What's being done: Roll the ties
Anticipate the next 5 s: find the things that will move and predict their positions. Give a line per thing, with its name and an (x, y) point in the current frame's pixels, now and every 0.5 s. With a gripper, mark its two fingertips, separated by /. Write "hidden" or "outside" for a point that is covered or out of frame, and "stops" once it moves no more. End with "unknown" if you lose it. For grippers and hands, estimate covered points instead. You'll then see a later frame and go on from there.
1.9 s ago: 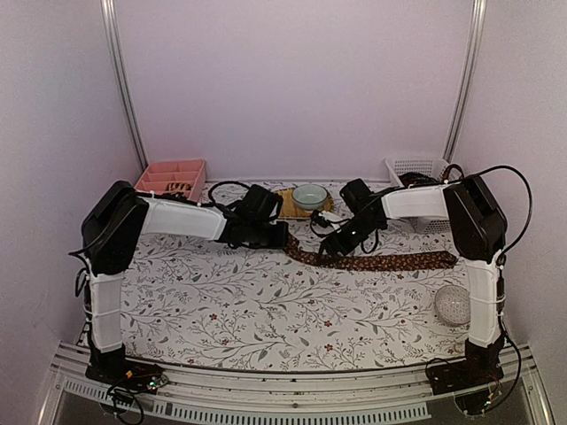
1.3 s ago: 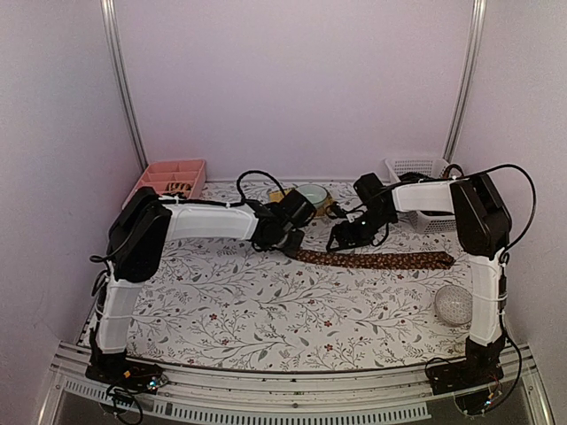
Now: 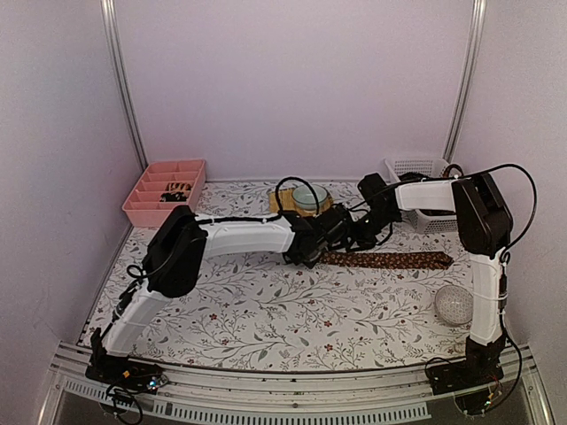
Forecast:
robot's left gripper: (299, 246)/(301, 248) (289, 248)/(291, 249) (290, 247)/(297, 253) (294, 246)/(306, 256) (292, 240)/(308, 253) (291, 231)/(320, 251) (252, 218)/(283, 223) (260, 233)/(282, 233) (261, 231)/(282, 238) (267, 226)/(284, 250) (281, 235)/(293, 263)
robot's right gripper: (330, 249)/(348, 251) (333, 250)/(348, 252) (333, 250)/(348, 252) (333, 250)/(348, 252) (333, 250)/(348, 253) (328, 242)/(344, 246) (305, 233)/(320, 239) (298, 237)/(312, 245) (300, 246)/(309, 251) stops

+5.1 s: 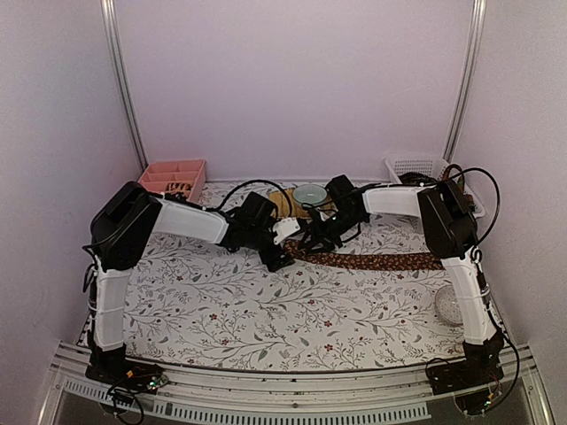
brown floral tie: (366, 261) (366, 261) (366, 261) (366, 261) (366, 261) (366, 261) (366, 261) (357, 258) stops
robot's left gripper: (281, 235)/(293, 263) (286, 236)/(293, 253) (284, 240)/(295, 261) (267, 239)/(284, 240) (284, 250)/(296, 242) (291, 253)/(298, 247) (291, 250)/(292, 249) (278, 245)/(280, 245) (275, 234)/(278, 234) (272, 240)/(275, 241) (270, 243)/(273, 243)
robot's right gripper: (301, 247)/(308, 251) (300, 247)/(308, 252) (301, 247)/(308, 252) (301, 249)/(308, 253) (301, 249)/(308, 253) (301, 250)/(307, 254) (299, 249)/(307, 254) (312, 246)/(329, 248) (329, 254)/(347, 251) (311, 244)/(323, 226) (308, 260)/(316, 239)

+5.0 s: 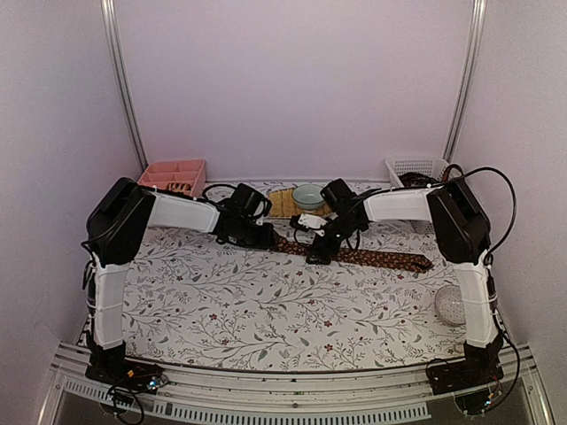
robot's left gripper: (270, 243)/(273, 243) (270, 242)/(273, 242) (263, 238)/(266, 238) (265, 238)/(268, 238) (266, 238)/(270, 239) (273, 240)/(275, 242) (281, 240)/(284, 243) (285, 242)/(290, 246) (288, 246)/(297, 255) (288, 240)/(301, 255) (284, 232)/(308, 257)
robot's right gripper: (308, 262)/(317, 241) (306, 260)/(311, 248) (307, 262)/(311, 251) (309, 266)/(319, 253) (318, 259)/(333, 255) (329, 249)/(345, 257) (331, 248)/(346, 258) (333, 246)/(347, 257) (333, 246)/(348, 257) (334, 246)/(348, 257) (333, 239)/(348, 250)

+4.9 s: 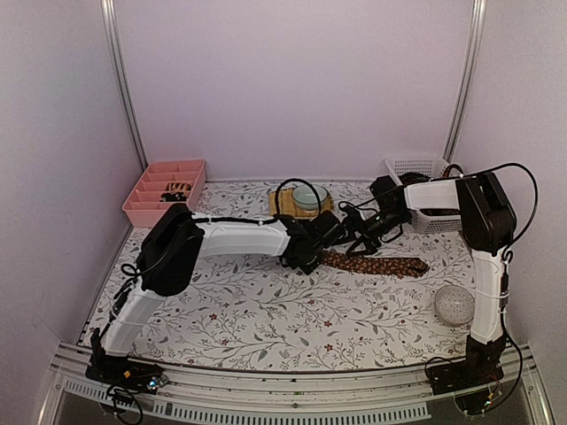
robot's left gripper: (285, 233)/(308, 257) (272, 226)/(302, 246) (254, 221)/(277, 222) (265, 241)/(283, 239) (270, 240)/(284, 237) (279, 243)/(288, 239) (268, 232)/(285, 233) (280, 203)/(286, 229) (289, 235)/(287, 259) (290, 240)/(289, 254) (291, 242)/(290, 255)
robot's right gripper: (334, 243)/(349, 253) (323, 226)/(338, 236) (302, 224)/(315, 233) (301, 238)/(310, 244) (301, 244)/(306, 248) (298, 242)/(303, 246) (297, 242)/(302, 245) (297, 243)/(301, 246) stops

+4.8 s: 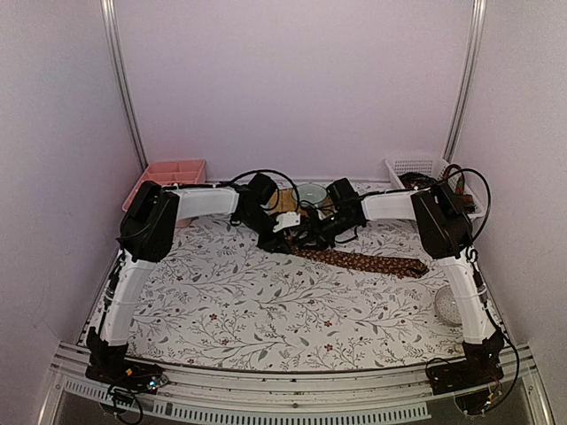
brown floral tie: (351, 260) (348, 261) (346, 261) (346, 261) (346, 261) (346, 261) (346, 261) (344, 261) (338, 260) stops
robot's left gripper: (291, 243)/(290, 254) (287, 240)/(285, 260) (253, 245)/(267, 254) (272, 251)/(286, 246) (274, 253)/(285, 246) (277, 252)/(284, 246) (280, 251)/(282, 250) (275, 249)/(278, 248) (266, 241)/(270, 242) (271, 237)/(274, 239) (276, 236)/(279, 238)
robot's right gripper: (294, 244)/(300, 249) (293, 248)/(297, 251) (288, 251)/(292, 254) (288, 251)/(292, 255) (288, 252)/(292, 255) (288, 252)/(292, 255) (288, 252)/(292, 255) (288, 250)/(301, 254) (311, 254)/(327, 256) (322, 252)/(338, 257) (331, 239)/(346, 247)

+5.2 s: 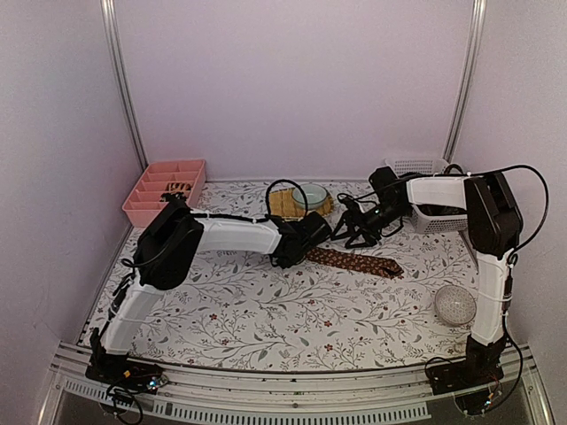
robot's left gripper: (278, 241)/(280, 244) (282, 241)/(285, 244) (283, 243)/(289, 252) (283, 239)/(293, 254) (279, 231)/(293, 252) (288, 219)/(313, 246) (239, 212)/(265, 215) (255, 239)/(274, 236) (262, 239)/(279, 234) (259, 213)/(276, 221) (271, 222)/(280, 244)
robot's right gripper: (332, 238)/(347, 246) (333, 237)/(347, 246) (333, 237)/(347, 246) (333, 236)/(347, 245) (332, 233)/(346, 242) (326, 217)/(340, 227) (291, 215)/(307, 226) (288, 233)/(301, 242) (286, 239)/(295, 246) (287, 242)/(293, 247) (288, 243)/(292, 247)

